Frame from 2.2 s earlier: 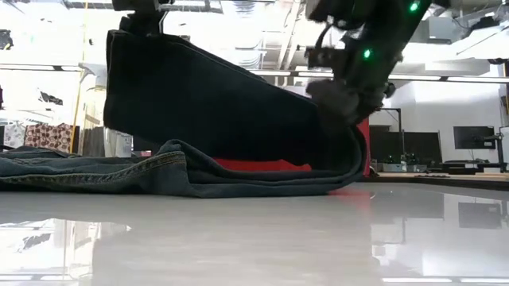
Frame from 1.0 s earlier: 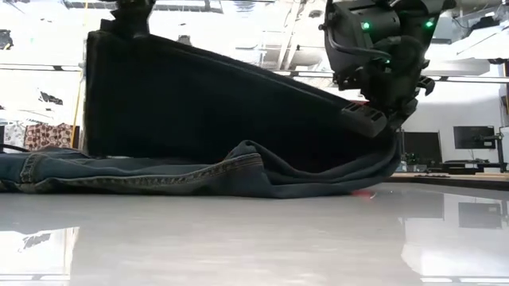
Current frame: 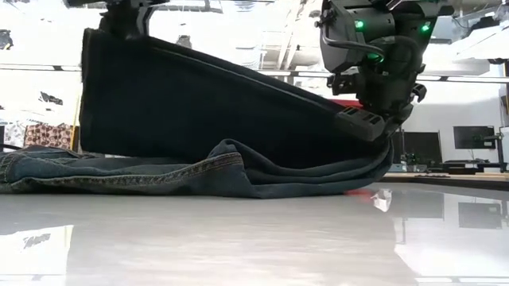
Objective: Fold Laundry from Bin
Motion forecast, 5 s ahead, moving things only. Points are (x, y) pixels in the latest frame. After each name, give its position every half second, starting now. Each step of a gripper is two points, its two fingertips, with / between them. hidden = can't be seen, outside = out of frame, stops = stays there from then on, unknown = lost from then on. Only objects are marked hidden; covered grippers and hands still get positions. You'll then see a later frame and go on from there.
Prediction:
blue jeans: (194, 132) (170, 148) (181, 155) (180, 157) (174, 158) (171, 159) (165, 159) (158, 159) (163, 159) stops
robot's left gripper: (134, 60)/(134, 60) (28, 116)/(28, 116) (82, 124)/(82, 124) (86, 126)/(86, 126) (85, 121)/(84, 122) (87, 121)/(87, 121) (65, 110)/(64, 110) (52, 118)/(48, 119) (27, 103)/(10, 105) (50, 69)/(63, 67) (35, 121)/(53, 116)
robot's right gripper: (377, 154)/(378, 153) (358, 160)/(359, 159) (390, 178)/(391, 176) (382, 191)/(380, 184) (349, 73)/(342, 85) (297, 135)/(297, 135) (304, 203)/(303, 202) (316, 209)/(315, 209) (320, 214)/(320, 214) stops

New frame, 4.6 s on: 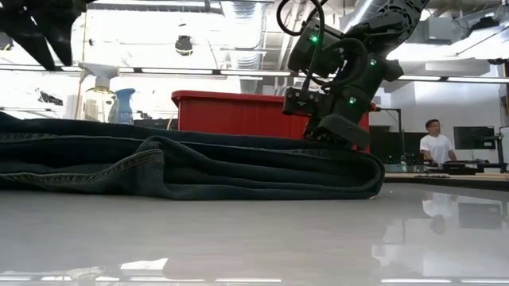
blue jeans: (163, 162) (163, 162) (168, 163) (177, 165) (179, 166) (207, 168) (241, 170) (269, 170) stops
robot's left gripper: (57, 71)/(71, 67) (28, 122)/(45, 118) (8, 143)/(29, 144) (87, 157)/(106, 154) (34, 111)/(51, 115) (56, 124)/(72, 125) (80, 102)/(96, 101) (143, 98)/(158, 91) (148, 64)/(160, 55) (120, 81)/(133, 76) (129, 142)/(140, 138)
robot's right gripper: (320, 214)/(319, 213) (318, 214)/(318, 213) (320, 214)/(319, 214) (335, 218)/(335, 218) (335, 218)/(335, 217) (337, 214)/(337, 213) (390, 197)/(391, 196) (350, 153)/(351, 152) (260, 88)/(259, 88) (184, 130)/(182, 116) (183, 150)/(184, 135)

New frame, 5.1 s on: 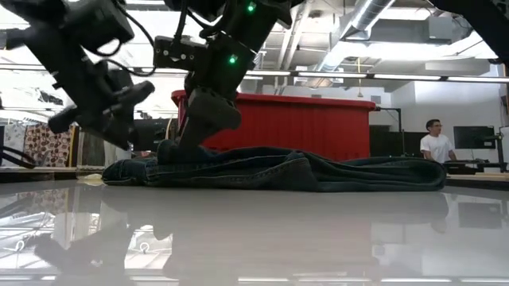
blue jeans: (269, 170) (269, 170) (277, 170) (280, 170) (283, 168) (283, 162) (287, 160) (289, 159) (292, 158) (289, 158) (283, 158)
robot's left gripper: (132, 148)/(139, 146) (134, 167)/(135, 166) (141, 187)/(141, 187) (149, 186)/(149, 186) (148, 186)/(148, 186) (148, 186)/(148, 186) (148, 186)/(148, 186) (148, 186)/(148, 186) (148, 186)/(148, 186) (165, 169)/(165, 169) (161, 156)/(161, 156)
robot's right gripper: (184, 150)/(185, 136) (181, 156)/(181, 141) (191, 172)/(190, 157) (200, 188)/(198, 168) (197, 166)/(197, 164) (194, 149)/(194, 148) (195, 142)/(195, 141) (196, 142)/(195, 141) (191, 126)/(192, 126) (189, 119)/(190, 119) (186, 126)/(186, 126)

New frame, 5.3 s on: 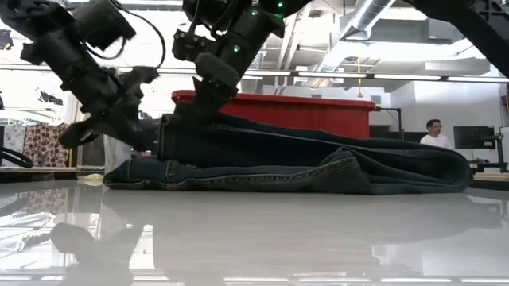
blue jeans: (280, 159) (282, 155) (284, 151) (284, 149) (272, 154) (272, 159) (278, 165) (282, 168) stops
robot's left gripper: (147, 146)/(147, 146) (148, 133)/(148, 133) (152, 174)/(152, 174) (163, 183)/(163, 183) (163, 183)/(163, 183) (167, 152)/(167, 152) (151, 133)/(151, 133) (164, 97)/(164, 97) (186, 84)/(186, 84) (216, 79)/(216, 79) (266, 64)/(266, 64)
robot's right gripper: (190, 129)/(190, 129) (200, 135)/(200, 135) (204, 129)/(204, 129) (205, 74)/(206, 74) (188, 100)/(188, 100) (189, 111)/(189, 112) (199, 115)/(197, 120) (229, 92)/(226, 99) (290, 118)/(295, 119) (312, 76)/(317, 80) outside

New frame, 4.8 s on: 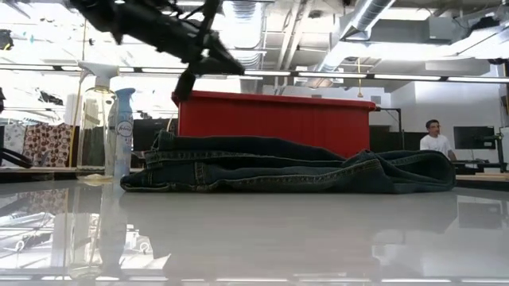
blue jeans: (282, 168) (282, 168) (282, 168) (283, 168) (283, 169) (276, 170) (258, 169) stops
robot's left gripper: (247, 69)/(247, 69) (275, 90)/(275, 90) (247, 131)/(247, 131) (225, 158)/(225, 158) (216, 190)/(216, 190) (190, 197)/(190, 197) (211, 120)/(211, 120) (256, 130)/(256, 130) (247, 181)/(247, 181) (246, 187)/(246, 187) (247, 186)/(247, 186)
robot's right gripper: outside/(320, 0) outside/(361, 7) (384, 103)/(395, 109) (382, 148)/(393, 152) (393, 179)/(403, 180) (394, 183)/(407, 185) (368, 143)/(378, 149) (382, 132)/(386, 141) (416, 182)/(421, 186) (372, 119)/(376, 126) (346, 127)/(347, 130)

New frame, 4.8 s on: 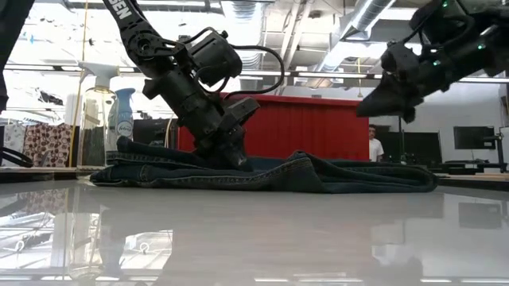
blue jeans: (258, 172) (258, 172) (258, 172) (258, 172) (259, 172) (259, 172) (262, 172) (263, 172) (265, 172) (279, 173) (286, 173)
robot's left gripper: (247, 186)/(247, 186) (246, 187)/(246, 187) (246, 155)/(246, 155) (259, 107)/(259, 107) (263, 177)/(263, 177) (260, 191)/(260, 191) (269, 184)/(269, 184) (269, 184)/(269, 184) (270, 184)/(270, 184) (295, 125)/(295, 125) (310, 133)/(310, 133)
robot's right gripper: (354, 111)/(356, 115) (343, 171)/(344, 172) (351, 203)/(351, 204) (349, 201)/(349, 201) (346, 198)/(346, 198) (360, 151)/(361, 152) (401, 160)/(418, 168) (385, 181)/(407, 189) (398, 196)/(402, 198) (412, 187)/(414, 188) (413, 185)/(416, 185)

